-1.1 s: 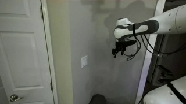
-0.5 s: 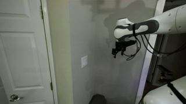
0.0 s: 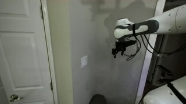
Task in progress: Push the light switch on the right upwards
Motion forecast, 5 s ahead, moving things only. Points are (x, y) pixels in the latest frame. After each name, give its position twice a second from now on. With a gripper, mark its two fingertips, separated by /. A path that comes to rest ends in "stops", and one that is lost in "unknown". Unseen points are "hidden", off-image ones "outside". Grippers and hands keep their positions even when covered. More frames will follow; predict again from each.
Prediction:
black robot gripper: (115, 57)/(122, 55) (112, 58)/(118, 55) (104, 58)/(108, 55) (98, 57)/(99, 57) (94, 58)/(95, 57) (91, 58)/(92, 58) (92, 60)/(93, 60) (92, 61)/(93, 60) (94, 59)/(95, 58) (98, 56)/(98, 56) (99, 56)/(100, 55)

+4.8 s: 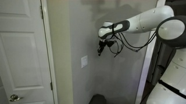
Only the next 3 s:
black robot gripper: (99, 56)/(100, 55) (99, 56)/(100, 56) (98, 58)/(98, 57) (92, 60)/(93, 60) (89, 61)/(90, 60) (88, 60)/(89, 60) (87, 60)/(88, 60)

